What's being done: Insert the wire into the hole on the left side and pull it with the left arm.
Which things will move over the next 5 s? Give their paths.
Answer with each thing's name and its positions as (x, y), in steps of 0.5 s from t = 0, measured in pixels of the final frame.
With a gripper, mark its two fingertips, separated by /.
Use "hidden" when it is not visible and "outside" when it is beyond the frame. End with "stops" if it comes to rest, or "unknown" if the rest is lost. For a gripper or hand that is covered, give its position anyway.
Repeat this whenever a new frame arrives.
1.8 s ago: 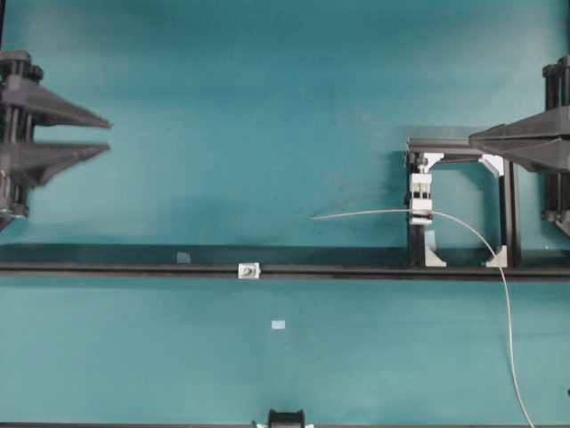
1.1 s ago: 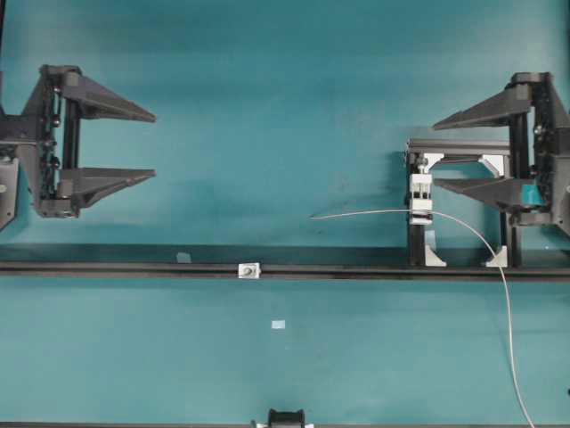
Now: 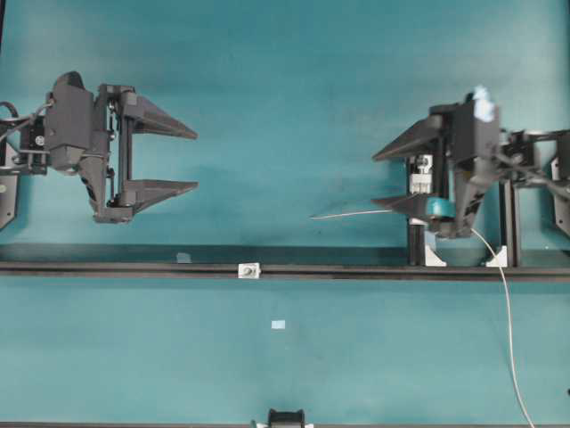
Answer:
thin white wire: (487, 244) (487, 244) (487, 244) (487, 244) (487, 244) (490, 243) (493, 241) (484, 244) (481, 258) (473, 272) (455, 284)
robot's left gripper: (197, 137)/(197, 190) (199, 139)/(201, 190) (202, 136)/(205, 186) (202, 135)/(205, 186) (202, 136)/(205, 186) (202, 135)/(204, 186) (205, 135)/(208, 185) (213, 133)/(217, 183) (206, 164)/(206, 212) (215, 192)/(211, 239) (221, 220)/(214, 268)
robot's right gripper: (379, 207)/(384, 158) (357, 222)/(362, 175) (355, 229)/(361, 183) (349, 230)/(355, 185) (352, 211)/(352, 209) (352, 210)/(352, 209) (362, 201)/(362, 200) (378, 193)/(378, 192) (389, 221)/(389, 219) (373, 239)/(373, 237) (358, 265)/(358, 263)

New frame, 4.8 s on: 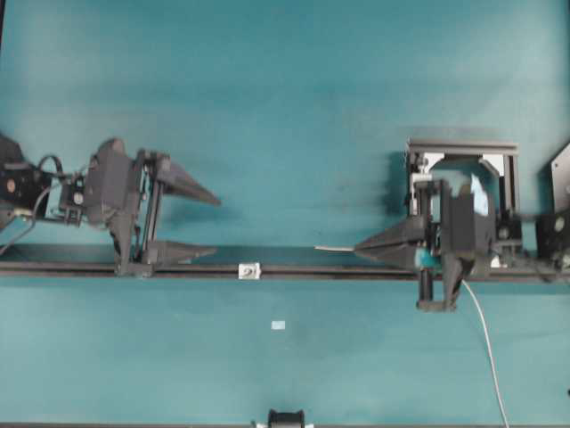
thin white wire: (460, 279) (445, 293) (442, 293) (433, 298) (429, 302) (427, 302) (423, 304) (411, 306) (403, 306) (395, 306) (387, 307)
robot's left gripper: (219, 204)/(214, 252) (227, 238)/(218, 284) (228, 243)/(218, 289) (228, 243)/(219, 288) (230, 243)/(221, 289) stops
robot's right gripper: (364, 253)/(364, 252) (350, 273)/(350, 271) (344, 274)/(344, 272) (342, 274)/(342, 272) (337, 276)/(337, 274) (335, 276)/(335, 275) (333, 278)/(333, 276) (323, 277)/(323, 275) (318, 276)/(319, 274) (311, 276)/(311, 274) (303, 278)/(303, 276)

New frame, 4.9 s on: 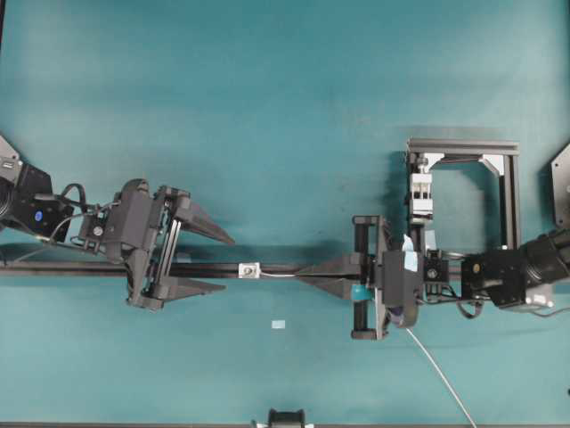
thin white wire: (388, 307) (379, 306) (371, 305) (364, 304) (359, 304) (357, 303) (357, 303) (356, 303) (355, 304) (347, 305) (335, 305)
robot's left gripper: (232, 246)/(222, 291) (232, 245)/(222, 291) (232, 246)/(222, 291) (232, 246)/(222, 291) (231, 246)/(221, 292) (232, 248)/(222, 293) (234, 264)/(230, 282) (232, 277)/(232, 277) (231, 277)/(231, 277) (227, 278)/(227, 278) (196, 270)/(196, 270)
robot's right gripper: (304, 278)/(304, 276) (296, 277)/(296, 275) (291, 275)/(292, 273) (277, 276)/(277, 275) (273, 275)/(273, 273) (271, 275)/(271, 273) (271, 275)/(271, 273) (271, 275)/(271, 273) (272, 275)/(272, 274) (274, 289)/(275, 258) (289, 289)/(290, 256)

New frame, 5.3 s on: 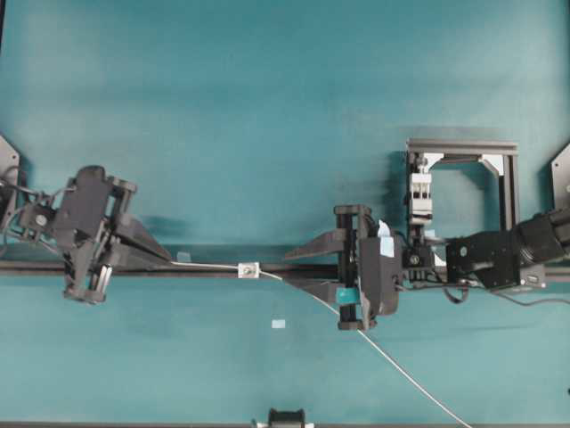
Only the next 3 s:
robot's left gripper: (170, 265)/(170, 265) (148, 266)/(148, 266) (146, 264)/(146, 265) (151, 239)/(139, 290) (155, 227)/(144, 278) (156, 215)/(145, 267) (156, 203)/(146, 256)
robot's right gripper: (290, 288)/(290, 256) (290, 289)/(291, 257) (290, 289)/(291, 257) (290, 289)/(291, 257) (289, 289)/(290, 256) (296, 274)/(298, 241) (301, 260)/(303, 227)

